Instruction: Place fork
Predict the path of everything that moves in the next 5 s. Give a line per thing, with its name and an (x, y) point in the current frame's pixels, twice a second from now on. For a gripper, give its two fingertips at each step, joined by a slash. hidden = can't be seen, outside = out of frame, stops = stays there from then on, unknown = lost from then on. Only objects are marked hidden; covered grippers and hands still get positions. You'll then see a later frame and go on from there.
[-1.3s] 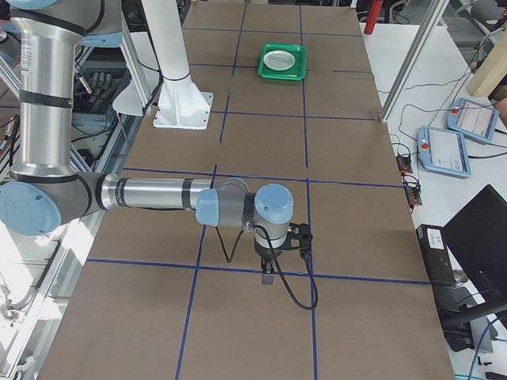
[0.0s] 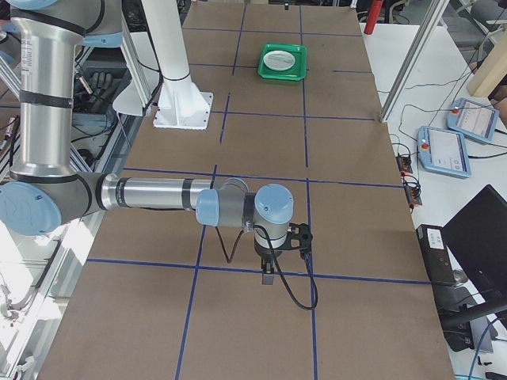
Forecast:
pale green plastic fork: (280, 60) (280, 60) (280, 60) (280, 60) (280, 60) (280, 60) (280, 60) (280, 59) (280, 54) (280, 49) (280, 48)
right gripper: outside outside (283, 42)/(283, 39) (282, 53)/(282, 50) (282, 59)/(282, 57) (282, 61)/(282, 59) (280, 63)/(281, 60) (280, 62)/(280, 59) (280, 56)/(280, 54) (280, 51)/(280, 49) (281, 49)/(281, 47)

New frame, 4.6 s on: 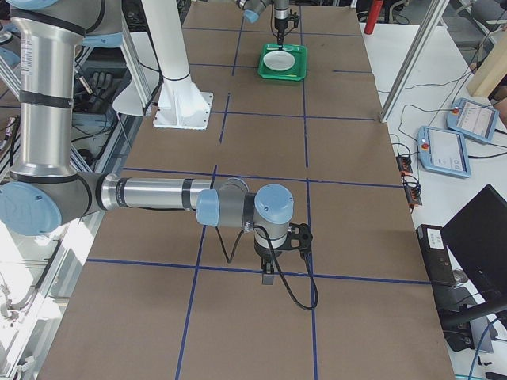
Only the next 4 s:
right gripper: (280, 49)/(280, 47) (281, 49)/(281, 47) (283, 50)/(283, 47) (288, 35)/(288, 32) (294, 19)/(294, 17) outside outside outside outside

